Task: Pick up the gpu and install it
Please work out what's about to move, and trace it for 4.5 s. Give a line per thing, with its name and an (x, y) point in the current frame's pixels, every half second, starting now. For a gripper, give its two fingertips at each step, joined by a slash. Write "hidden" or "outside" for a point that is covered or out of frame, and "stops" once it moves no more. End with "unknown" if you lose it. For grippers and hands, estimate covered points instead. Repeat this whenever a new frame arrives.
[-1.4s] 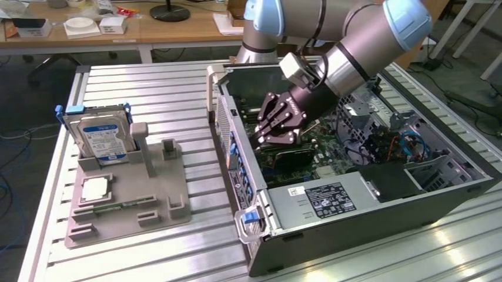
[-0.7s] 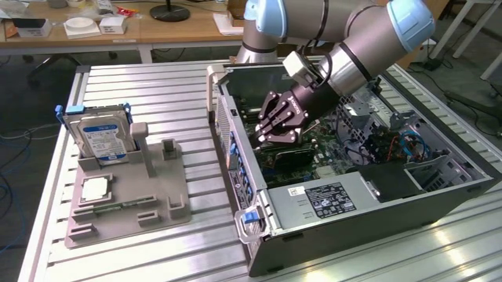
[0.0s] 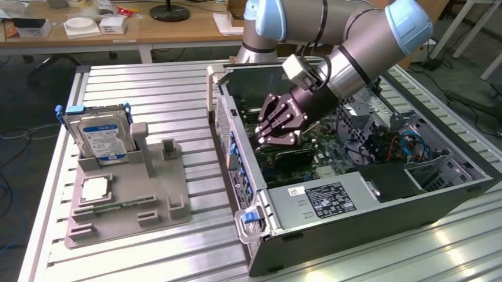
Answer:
gripper: (251, 148)/(251, 149) (250, 150)/(250, 151) (251, 152)/(251, 152) (253, 152)/(253, 152) (255, 153)/(255, 153) (257, 154)/(257, 154) (259, 154)/(259, 154) stops

